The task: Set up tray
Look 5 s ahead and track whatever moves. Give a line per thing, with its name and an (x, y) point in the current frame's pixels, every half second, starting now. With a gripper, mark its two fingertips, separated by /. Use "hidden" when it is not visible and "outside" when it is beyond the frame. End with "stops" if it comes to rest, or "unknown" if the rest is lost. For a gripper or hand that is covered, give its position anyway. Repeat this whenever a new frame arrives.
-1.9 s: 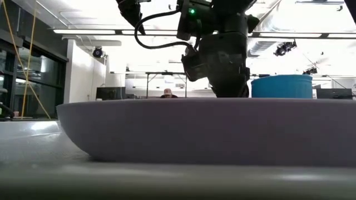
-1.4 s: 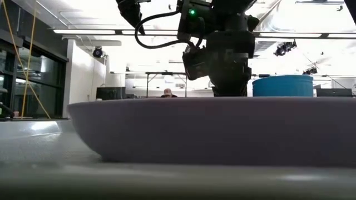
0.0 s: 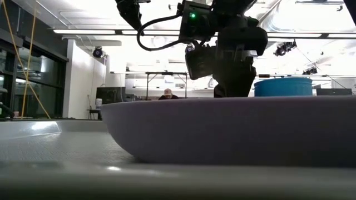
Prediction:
robot's right gripper: (230, 136)/(230, 136) (229, 133)/(228, 138) (208, 101)/(209, 112) (211, 82)/(217, 86) (248, 91)/(255, 92) (251, 102)/(259, 103) (255, 105)/(264, 105) (252, 105)/(263, 104) (262, 115)/(274, 113) (276, 132)/(290, 133) (280, 131)/(281, 131)

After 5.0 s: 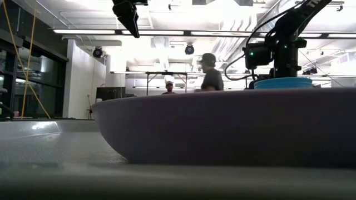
pink ribbed bowl: hidden hidden (251, 45) (249, 36) (246, 24) (243, 12) (245, 25) (274, 40) (286, 52) (287, 62) (290, 67)
robot's left gripper: (138, 38)/(137, 38) (139, 38)/(137, 37) (139, 38)/(137, 37) (139, 38)/(137, 37) (142, 36)/(143, 34) (146, 34)/(147, 32) (148, 33)/(148, 30) (150, 31)/(149, 27) stops
robot's right gripper: (280, 131)/(281, 132) (268, 109)/(268, 109) (236, 53)/(236, 53) (224, 29)/(224, 29) (228, 5)/(228, 5) outside outside (225, 24)/(225, 24) (228, 42)/(228, 42) (263, 99)/(263, 99) (274, 120)/(282, 122)

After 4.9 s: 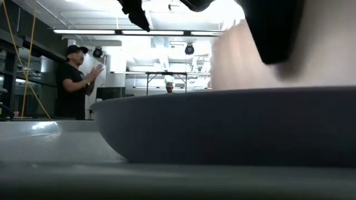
robot's left gripper: (149, 31)/(148, 26) (149, 32)/(147, 26) (148, 32)/(146, 26) (147, 33)/(145, 28) (128, 35)/(128, 29) (116, 64)/(122, 57) (94, 88)/(108, 83) (96, 109)/(111, 106) (102, 114)/(116, 110) (99, 118)/(113, 115) (100, 127)/(115, 122)
robot's right gripper: (266, 108)/(272, 110) (244, 129)/(267, 139) (245, 44)/(265, 69) outside outside (262, 19)/(264, 23) (251, 46)/(254, 51) (247, 48)/(251, 54) stops

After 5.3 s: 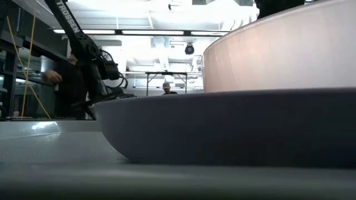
teal cloth napkin: hidden hidden hidden hidden hidden hidden hidden hidden hidden (121, 98) (119, 84)
robot's left gripper: (104, 126)/(119, 120) (109, 128)/(124, 122) (110, 129)/(125, 123) (111, 129)/(121, 125) (110, 132)/(120, 129) (111, 132)/(120, 129) (116, 131)/(119, 130) (120, 127)/(120, 127) (126, 110)/(126, 110) (126, 90)/(126, 90) (125, 64)/(125, 64)

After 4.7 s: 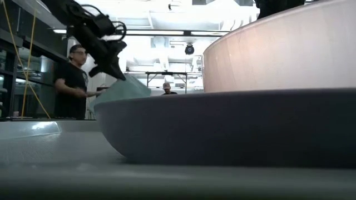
teal cloth napkin: (121, 98) (118, 74) (114, 49) (104, 40) (84, 53) (64, 67) (57, 86) (54, 107) (58, 128) (58, 134) (56, 140)
robot's left gripper: (125, 79)/(125, 79) (126, 53)/(126, 53) (122, 20)/(122, 20) (110, 6)/(110, 6) (103, 10)/(103, 10) (91, 2)/(91, 2) (88, 17)/(88, 17) (70, 62)/(70, 62) (75, 102)/(75, 102) (84, 109)/(84, 109) (70, 132)/(70, 132)

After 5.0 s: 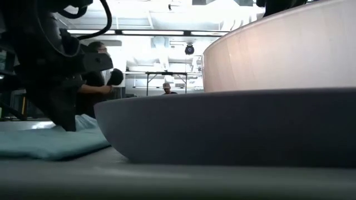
robot's left gripper: (70, 132)/(70, 132) (68, 126)/(69, 126) (67, 124)/(74, 123) (60, 121)/(73, 121) (78, 96)/(93, 94) (85, 84)/(100, 83) (81, 89)/(96, 90) (77, 113)/(94, 111) (64, 117)/(82, 117) (68, 127)/(85, 126) (64, 133)/(82, 132)

